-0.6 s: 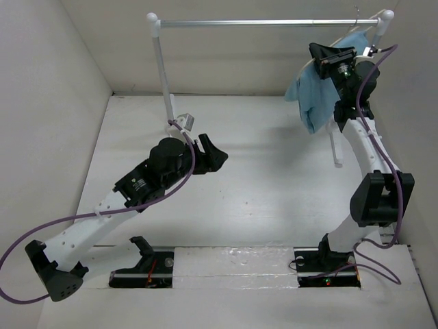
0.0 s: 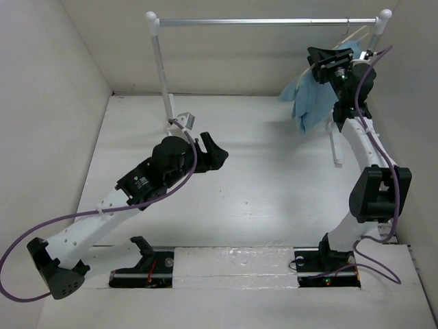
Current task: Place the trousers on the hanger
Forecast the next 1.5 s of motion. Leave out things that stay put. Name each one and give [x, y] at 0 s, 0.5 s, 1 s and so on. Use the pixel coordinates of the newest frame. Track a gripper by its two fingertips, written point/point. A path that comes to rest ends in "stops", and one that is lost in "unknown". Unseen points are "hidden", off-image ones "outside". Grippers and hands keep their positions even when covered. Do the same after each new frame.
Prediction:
blue trousers: [320, 88] [324, 99] [333, 103] [325, 88]
light wooden hanger: [333, 52] [348, 64] [351, 65] [343, 57]
robot's left gripper: [209, 154]/[227, 153] [214, 135]/[241, 132] [205, 124]/[230, 118] [206, 126]/[231, 120]
robot's right gripper: [311, 48]/[310, 55] [339, 44]/[343, 60] [339, 53]/[348, 64] [346, 47]/[353, 58]

